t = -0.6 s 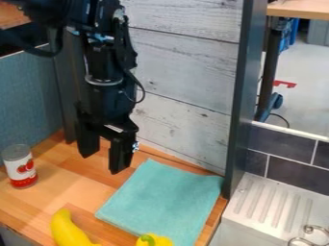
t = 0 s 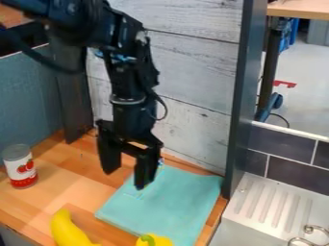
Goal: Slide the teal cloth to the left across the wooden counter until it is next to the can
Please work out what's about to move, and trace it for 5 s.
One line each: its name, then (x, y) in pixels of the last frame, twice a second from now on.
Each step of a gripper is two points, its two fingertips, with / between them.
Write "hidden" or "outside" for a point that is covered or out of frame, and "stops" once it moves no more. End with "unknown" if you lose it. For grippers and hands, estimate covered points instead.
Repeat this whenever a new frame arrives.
teal cloth: (163, 202) (163, 200) (163, 197) (163, 195) (139, 185) (110, 173) (96, 173) stops
black robot gripper: (112, 171)/(142, 187) (118, 181)/(148, 196) (125, 191)/(153, 206) (131, 201)/(158, 215) (109, 194)/(135, 207) (79, 183)/(105, 194) (63, 178)/(89, 188) (60, 169)/(87, 179) (54, 163)/(81, 173) (44, 159)/(71, 170) (44, 159)/(71, 170)

